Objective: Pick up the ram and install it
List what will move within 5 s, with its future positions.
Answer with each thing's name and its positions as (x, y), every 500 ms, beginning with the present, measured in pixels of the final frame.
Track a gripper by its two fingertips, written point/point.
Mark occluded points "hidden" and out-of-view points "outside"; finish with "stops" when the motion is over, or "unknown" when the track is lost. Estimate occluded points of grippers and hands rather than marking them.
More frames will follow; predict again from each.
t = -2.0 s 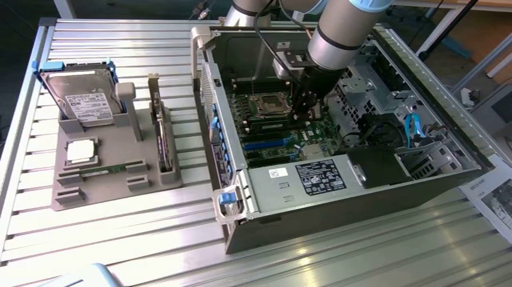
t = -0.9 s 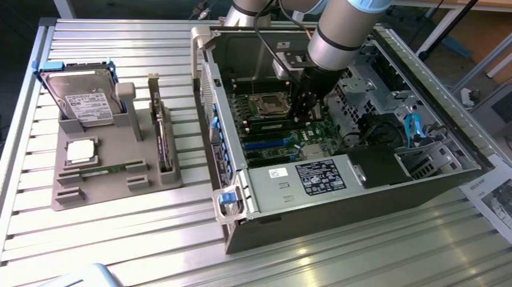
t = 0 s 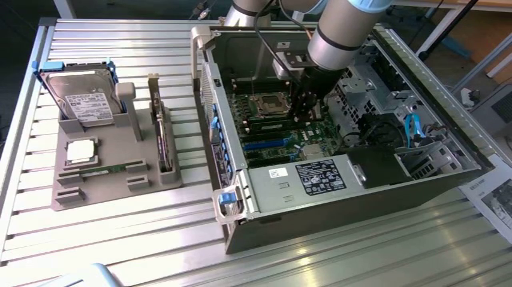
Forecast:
black robot gripper: (295, 124)/(292, 116) (296, 121)/(293, 113) (298, 118)/(295, 110) (300, 113)/(297, 105) (302, 109)/(299, 101) (304, 106)/(300, 98) (306, 102)/(302, 94) (307, 98)/(303, 90) stops

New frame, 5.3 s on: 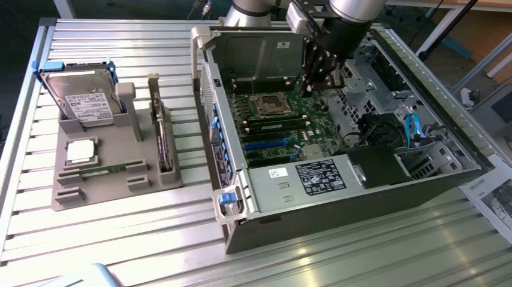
black robot gripper: (306, 94)/(306, 92) (306, 94)/(306, 92) (306, 94)/(306, 92) (306, 94)/(306, 92) (311, 94)/(310, 92) (315, 95)/(314, 92) (319, 95)/(318, 92) (322, 95)/(321, 92) (323, 96)/(323, 93) (321, 100)/(320, 97) (318, 103)/(318, 101)

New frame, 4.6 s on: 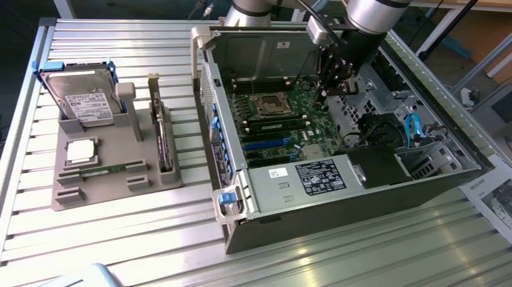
black robot gripper: (320, 100)/(319, 98) (318, 104)/(317, 102) (316, 107)/(315, 105) (314, 111)/(313, 108) (312, 114)/(312, 111) (311, 116)/(310, 114) stops

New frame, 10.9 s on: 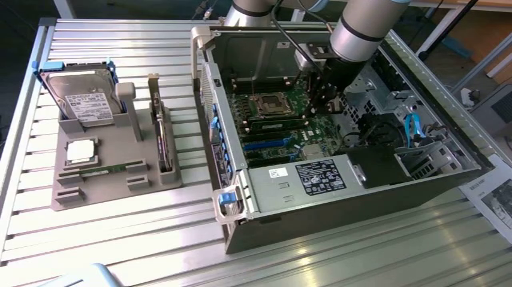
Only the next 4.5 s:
black robot gripper: (309, 117)/(308, 115) (307, 117)/(306, 115) (305, 117)/(305, 115) (301, 117)/(300, 115) (295, 117)/(294, 115) (289, 118)/(289, 116) (286, 119)/(285, 117) (283, 119)/(283, 117) (281, 119)/(280, 117) (278, 120)/(278, 117)

